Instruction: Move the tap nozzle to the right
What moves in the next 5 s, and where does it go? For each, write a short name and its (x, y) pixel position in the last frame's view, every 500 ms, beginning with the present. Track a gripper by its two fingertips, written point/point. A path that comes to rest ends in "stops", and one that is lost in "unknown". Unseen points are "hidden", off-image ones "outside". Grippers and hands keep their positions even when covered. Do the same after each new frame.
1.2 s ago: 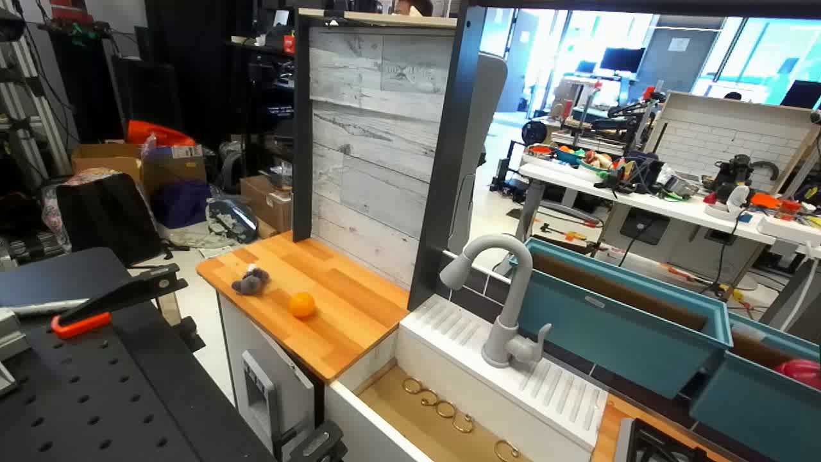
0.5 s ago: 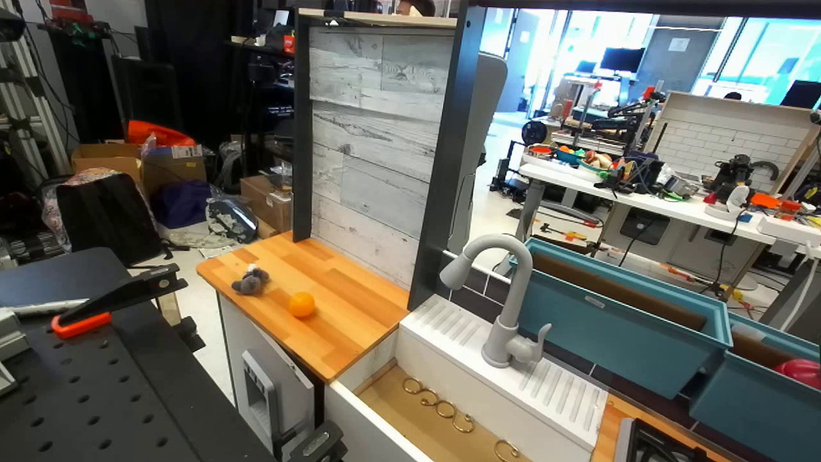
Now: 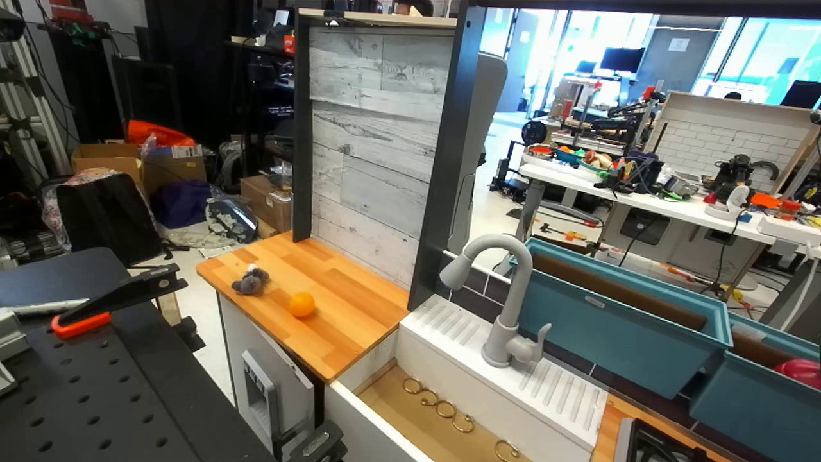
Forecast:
grey curved tap spout: (494, 293) (494, 293) (494, 293) (494, 293) (494, 293) (494, 293) (494, 293) (495, 294) (495, 295) (499, 303) (503, 308)
gripper: outside outside (282, 7)/(231, 12) (409, 123)/(366, 105) (496, 214)/(455, 187) (486, 260)/(450, 234) (490, 272)/(453, 248) (496, 293)/(458, 271) (498, 301)/(460, 280) (509, 328)/(468, 303) (532, 357)/(488, 323)

